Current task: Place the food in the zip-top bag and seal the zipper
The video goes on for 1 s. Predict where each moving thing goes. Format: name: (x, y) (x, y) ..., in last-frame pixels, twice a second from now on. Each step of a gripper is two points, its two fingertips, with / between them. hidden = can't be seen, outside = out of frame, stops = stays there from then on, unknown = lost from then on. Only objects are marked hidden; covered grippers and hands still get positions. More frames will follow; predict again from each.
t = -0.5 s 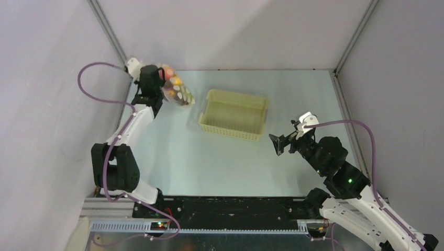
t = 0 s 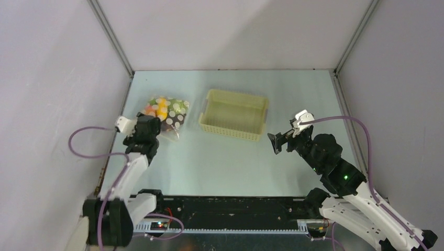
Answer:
left gripper: (143, 118)/(140, 116) (131, 121)/(130, 130) (137, 128)/(133, 139)
right gripper: (276, 154)/(268, 134) (285, 144)/(286, 128) (289, 146)/(290, 132)

